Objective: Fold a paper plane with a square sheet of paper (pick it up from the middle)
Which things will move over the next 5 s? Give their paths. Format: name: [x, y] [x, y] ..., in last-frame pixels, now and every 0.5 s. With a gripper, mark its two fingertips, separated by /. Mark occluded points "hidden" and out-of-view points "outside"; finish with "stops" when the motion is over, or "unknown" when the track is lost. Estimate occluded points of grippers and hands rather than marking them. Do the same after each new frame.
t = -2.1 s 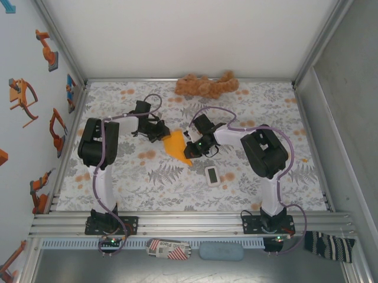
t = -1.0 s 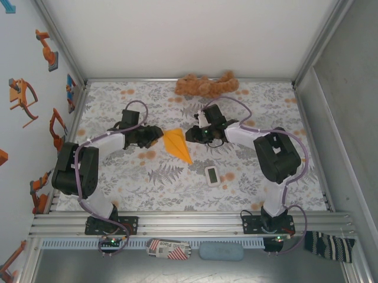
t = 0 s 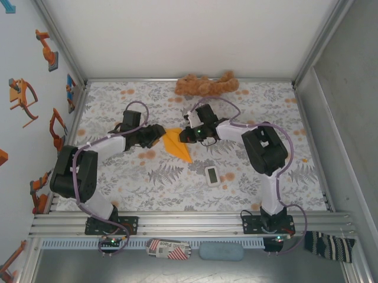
orange folded paper: [176, 144] [172, 113] [169, 100] [172, 101] [173, 101] [166, 106] [162, 115] [161, 123] [161, 130] [163, 134] [164, 136]
robot's left gripper: [159, 139]/[165, 133] [163, 120]/[168, 114] [173, 114]/[175, 111] [175, 111]/[176, 109] [175, 110]/[176, 110] [172, 116]/[172, 116] [156, 124]/[157, 124] [156, 132]/[157, 132] [161, 137]/[163, 139] [166, 139]/[171, 142] [180, 149]/[189, 150]
robot's right gripper: [178, 140]/[178, 140] [177, 110]/[177, 110] [175, 100]/[175, 101] [177, 99]/[177, 99] [178, 99]/[178, 100] [193, 102]/[194, 105] [214, 109]/[221, 112] [222, 115]/[230, 117] [222, 116]/[230, 119] stops

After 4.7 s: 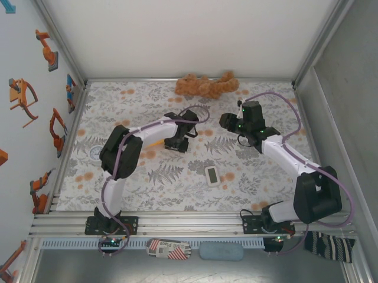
orange folded paper: [164, 136] [164, 136] [164, 136] [164, 135] [180, 137] [183, 136] [184, 136] [184, 136] [184, 135] [188, 132] [193, 131]
robot's left gripper: [173, 148]/[180, 150] [168, 141]/[179, 140] [152, 137]/[165, 135] [153, 139]/[165, 136] [168, 142]/[177, 137] [173, 143]/[180, 138] [174, 144]/[180, 138] [174, 144]/[180, 138] [173, 144]/[180, 138] [173, 136]/[183, 134] [180, 139]/[192, 145]
robot's right gripper: [222, 119]/[229, 121] [220, 118]/[227, 121] [219, 119]/[225, 122] [218, 120]/[224, 123] [200, 130]/[204, 134] [190, 143]/[194, 146] [189, 142]/[192, 145] [189, 140]/[190, 142] [190, 139]/[190, 139] [196, 134]/[196, 134] [199, 135]/[199, 135]

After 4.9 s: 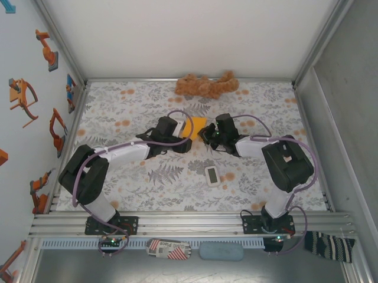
orange folded paper: [192, 131] [195, 132] [197, 132] [198, 135] [200, 136] [201, 140] [200, 140] [201, 140] [201, 141] [204, 140] [205, 139]
robot's left gripper: [178, 139]/[190, 144] [187, 139]/[195, 147] [189, 143]/[195, 150] [190, 144]/[195, 150] [191, 147]/[195, 151] [193, 150]/[195, 153] [193, 150]/[196, 153] stops
robot's right gripper: [198, 134]/[198, 134] [200, 136]/[200, 136] [202, 135]/[203, 135] [202, 137]/[202, 137] [200, 136]/[202, 141] [209, 133]/[213, 141] [217, 137]/[222, 144] [213, 137]/[220, 142] [211, 137]/[217, 144] [207, 137]/[212, 146] [206, 142]/[209, 146]

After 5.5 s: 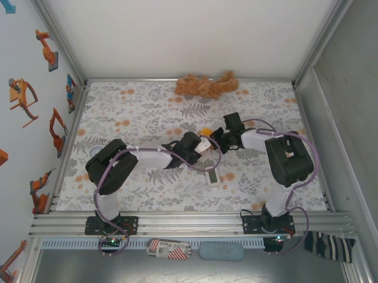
orange folded paper: [204, 139] [204, 139] [204, 139] [203, 141] [203, 141] [203, 141] [203, 142] [203, 142] [203, 142] [200, 144] [198, 145]
robot's left gripper: [194, 147]/[198, 154] [195, 150]/[198, 155] [195, 151]/[196, 154] [195, 152]/[196, 155] [197, 152]/[198, 154] [198, 152]/[199, 154] [198, 153]/[200, 155] [198, 153]/[200, 155] [198, 153]/[202, 155] [195, 155]/[199, 157] [194, 156]/[196, 156]
robot's right gripper: [207, 143]/[207, 144] [207, 143]/[207, 143] [207, 143]/[207, 143] [209, 137]/[215, 147] [217, 136]/[224, 143] [212, 140]/[218, 146] [207, 142]/[215, 147] stops

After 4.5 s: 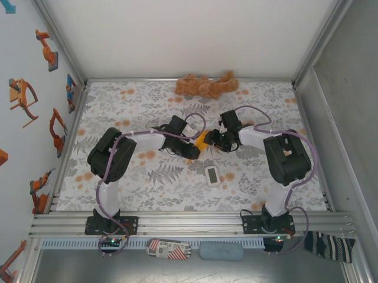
robot's right gripper: [206, 143]/[214, 147] [205, 142]/[214, 147] [201, 144]/[210, 147] [197, 142]/[206, 144] [197, 142]/[206, 144] stops

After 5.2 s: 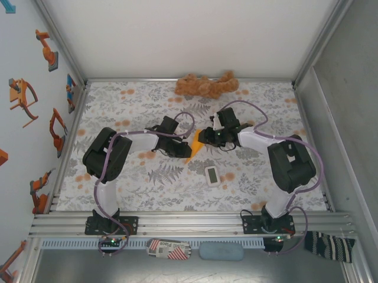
robot's left gripper: [190, 156]/[192, 157] [190, 156]/[192, 157] [190, 156]/[192, 157] [190, 156]/[192, 157] [190, 156]/[193, 156] [186, 147]/[190, 147] [194, 152]/[195, 153] [193, 155]/[194, 155] [193, 156]/[194, 156] [193, 157]/[193, 157] [192, 159]/[192, 159]
robot's right gripper: [198, 140]/[204, 141] [193, 146]/[195, 146] stops

